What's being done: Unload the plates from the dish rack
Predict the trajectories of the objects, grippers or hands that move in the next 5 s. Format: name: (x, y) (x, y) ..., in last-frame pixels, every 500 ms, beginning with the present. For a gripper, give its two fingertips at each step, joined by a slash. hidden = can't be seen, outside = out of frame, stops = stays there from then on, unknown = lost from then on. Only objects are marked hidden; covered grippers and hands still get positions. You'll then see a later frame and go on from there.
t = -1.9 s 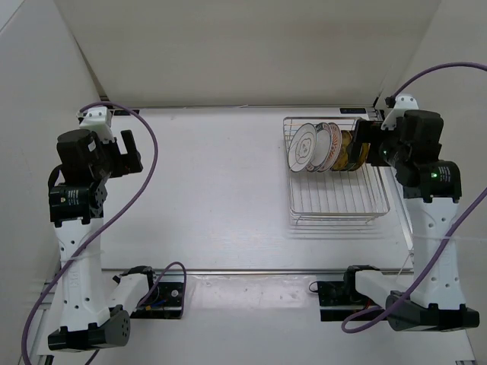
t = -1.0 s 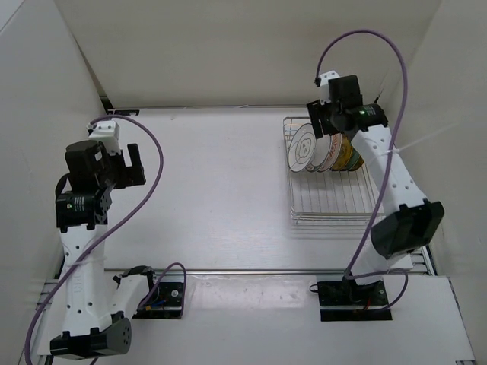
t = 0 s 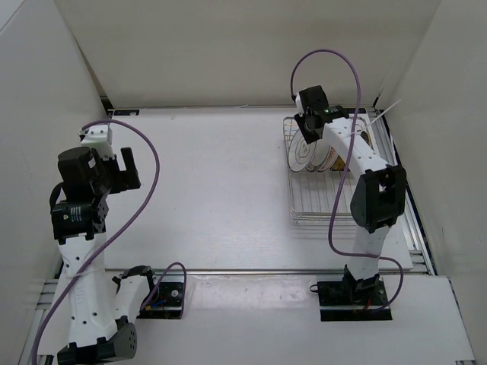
white plate with thin dark rim: (302, 148) (301, 147) (305, 144) (315, 133) (302, 133) (270, 168) (268, 172) (260, 165) (245, 150) (241, 156) (241, 159)
robot's left gripper: (104, 173)/(136, 170) (104, 173)/(136, 170) (105, 173)/(136, 170) (107, 170)/(137, 167) (138, 146)/(163, 148) (222, 148)/(235, 163) (246, 162)/(250, 168) (248, 163)/(248, 163) (221, 147)/(222, 147) (223, 164)/(224, 164) (218, 167)/(230, 160)
robot's right gripper: (312, 139)/(320, 135) (313, 135)/(314, 134) (314, 131)/(314, 131) (326, 118)/(326, 118) (322, 113)/(322, 113) (278, 153)/(278, 153) (281, 150)/(281, 150) (280, 150)/(283, 146) (321, 126)/(342, 120) (347, 139)/(370, 132) (343, 138)/(368, 131)

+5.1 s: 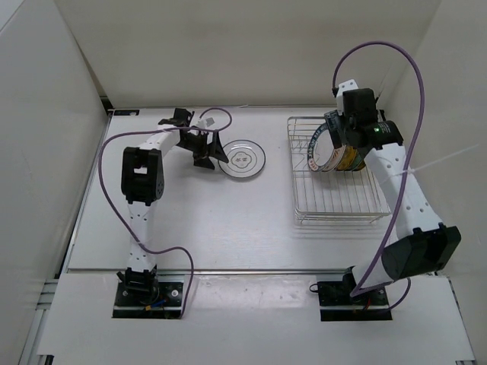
white plate with green lettered rim: (322, 147) (322, 147) (322, 147) (322, 147) (321, 146) (321, 145) (329, 127) (313, 136) (279, 173) (281, 171) (282, 168)
robot's left gripper: (215, 168)/(227, 161) (170, 161)/(190, 162) (137, 152)/(165, 156) (130, 161)/(159, 165) (132, 164)/(160, 168) (133, 164)/(161, 168) (137, 161)/(164, 164) (184, 127)/(207, 138) (245, 137)/(259, 158) (255, 148)/(260, 154) (263, 153)/(263, 153)
robot's right gripper: (342, 138)/(366, 130) (334, 134)/(347, 128) (333, 133)/(348, 127) (330, 137)/(342, 133) (333, 136)/(334, 135) (329, 134)/(329, 134) (346, 112)/(346, 112) (308, 126)/(308, 126) (293, 150)/(293, 150) (293, 149)/(293, 149) (298, 149)/(301, 145)

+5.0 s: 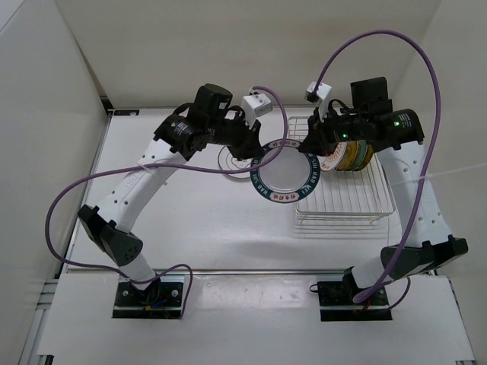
white plate with green lettered rim: (285, 170) (242, 144) (237, 156) (240, 157) stops
white plate with orange sunburst: (332, 147) (332, 147) (332, 147) (332, 147) (332, 147) (332, 147) (332, 147) (332, 147) (332, 147) (333, 141) (328, 122)
robot's left gripper: (263, 152)/(263, 153) (221, 134)/(221, 134) (218, 153)/(218, 153) (222, 150)/(222, 150) (219, 152)/(223, 150) (212, 150)/(225, 146) (192, 142)/(212, 143) (166, 144)/(190, 147) (164, 151)/(187, 154) (162, 151)/(185, 154) (180, 141)/(200, 147)
robot's right gripper: (298, 149)/(300, 147) (318, 144)/(341, 134) (325, 149)/(350, 139) (325, 152)/(351, 143) (325, 154)/(350, 145) (330, 153)/(356, 144) (338, 144)/(362, 137) (337, 138)/(351, 133) (344, 136)/(345, 136) (347, 129)/(347, 129) (344, 112)/(344, 112)

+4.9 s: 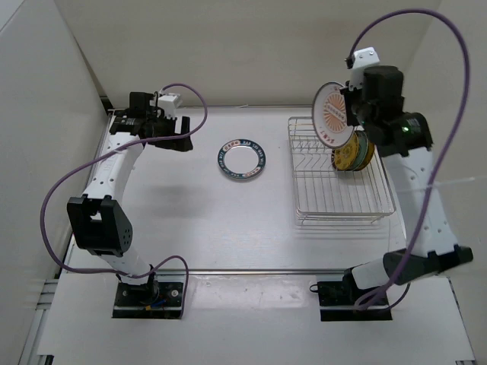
white plate with orange sunburst: (333, 116) (301, 154) (288, 169) (271, 158) (251, 146) (243, 145) (240, 150) (239, 154) (236, 155) (238, 156) (241, 157)
robot's left gripper: (172, 143)/(193, 147) (251, 150)/(261, 168) (256, 156)/(262, 166) (259, 158)/(259, 158) (220, 142)/(221, 142) (224, 154)/(225, 154) (223, 157)/(223, 156) (221, 159)/(227, 155) (214, 144)/(228, 138) (207, 142)/(225, 139) (165, 133)/(190, 137)
robot's right gripper: (353, 107)/(353, 107) (304, 153)/(304, 153) (305, 152)/(305, 152) (301, 152)/(318, 139) (321, 137)/(346, 130) (324, 139)/(349, 132) (325, 139)/(350, 133) (326, 142)/(351, 136) (328, 141)/(353, 135) (331, 141)/(359, 135) (342, 139)/(366, 132)

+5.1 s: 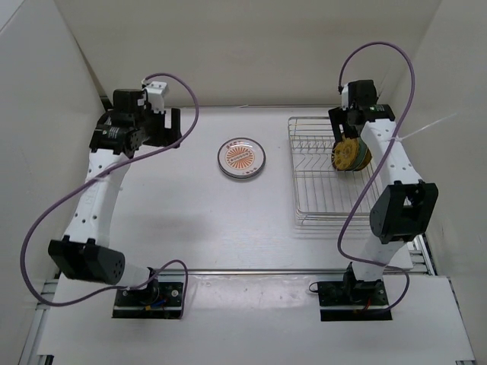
small yellow patterned plate: (345, 151) (345, 151) (345, 151) (344, 151) (347, 151) (358, 130) (318, 130) (285, 148) (284, 150) (283, 148) (275, 147)
robot's left gripper: (156, 134)/(182, 138) (151, 146)/(177, 149) (150, 147)/(177, 150) (148, 147)/(175, 150) (151, 149)/(177, 151) (153, 150)/(179, 153) (198, 130)/(215, 144) (244, 145)/(253, 161) (258, 142)/(262, 149) (264, 149)/(266, 151) (260, 148)/(261, 149)
robot's right gripper: (342, 138)/(367, 131) (347, 140)/(367, 135) (345, 142)/(362, 138) (349, 145)/(352, 144) (357, 144)/(357, 144) (374, 121)/(374, 121) (327, 130)/(327, 130) (300, 137)/(300, 137) (298, 138)/(298, 138) (297, 137)/(297, 137) (292, 143)/(296, 138)

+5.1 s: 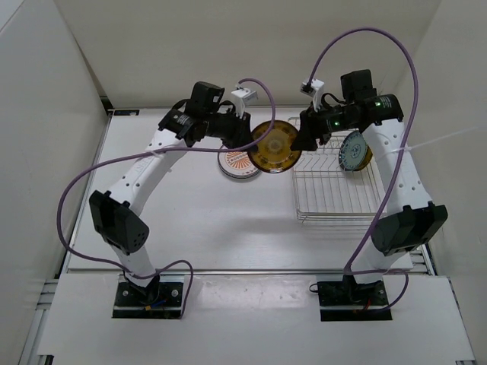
small yellow patterned plate: (274, 147) (215, 155) (184, 160) (178, 160) stops
robot's left gripper: (256, 148)/(257, 148) (173, 153)/(174, 153) (173, 168)/(174, 167) (168, 172)/(170, 170) (155, 180)/(169, 166) (126, 154)/(152, 153) (115, 158)/(144, 158) (114, 155)/(143, 155) (116, 155)/(145, 155) (120, 155)/(147, 155) (120, 155)/(148, 155)
robot's right gripper: (291, 147)/(298, 139) (309, 137)/(323, 130) (311, 141)/(327, 134) (311, 145)/(331, 136) (322, 142)/(346, 134) (350, 143)/(375, 138) (349, 143)/(373, 139) (347, 148)/(368, 144) (350, 147)/(363, 146) (365, 146)/(365, 146) (369, 144)/(369, 144)

